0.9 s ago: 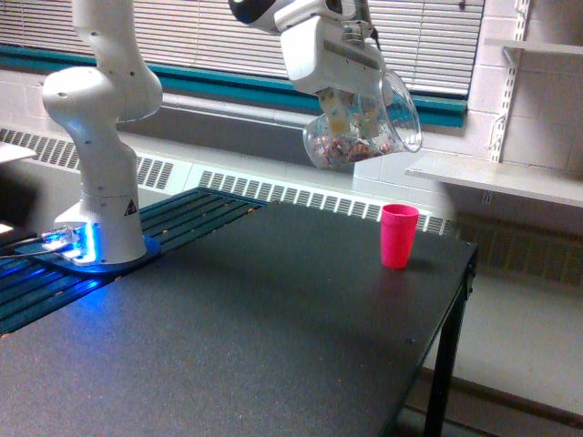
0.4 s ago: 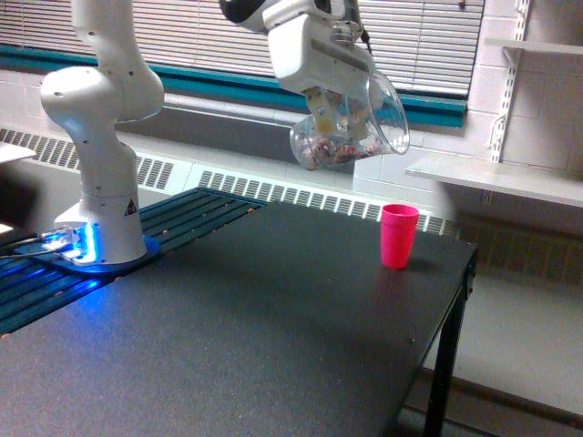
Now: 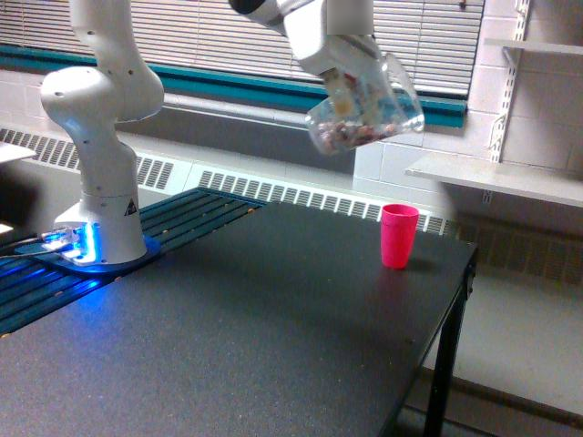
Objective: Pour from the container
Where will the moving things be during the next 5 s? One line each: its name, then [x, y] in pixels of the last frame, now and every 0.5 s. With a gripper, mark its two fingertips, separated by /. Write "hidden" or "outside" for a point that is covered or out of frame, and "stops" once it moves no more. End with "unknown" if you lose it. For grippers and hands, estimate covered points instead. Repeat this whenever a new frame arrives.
clear plastic container: [366, 108] [404, 102] [406, 113] [394, 128] [384, 147] [378, 166] [378, 175] [378, 180] stops
small red and white pieces: [353, 136] [389, 127] [390, 136] [381, 148] [373, 165] [369, 182] [368, 189] [365, 194] stops
gripper: [359, 129]/[362, 130] [399, 117]/[400, 118] [401, 126]/[401, 127] [394, 133]/[393, 134] [379, 157]/[378, 158] [375, 174]/[374, 174] [376, 180]/[375, 181] [374, 186]/[373, 187] [379, 184]/[377, 184] [377, 189]/[375, 189] [377, 190]/[375, 190]

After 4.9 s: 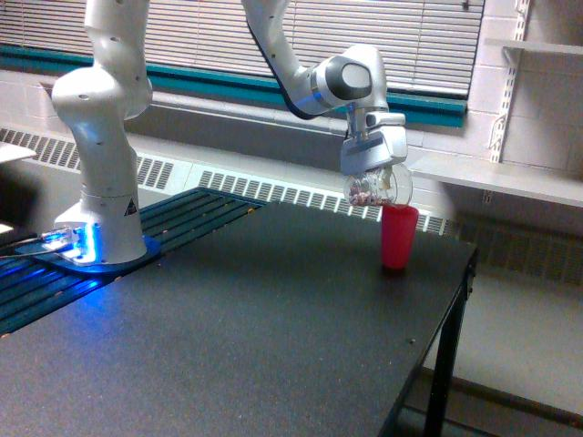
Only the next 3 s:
small red and white pieces: [366, 198] [371, 191] [367, 190] [365, 193] [370, 196] [392, 202] hidden

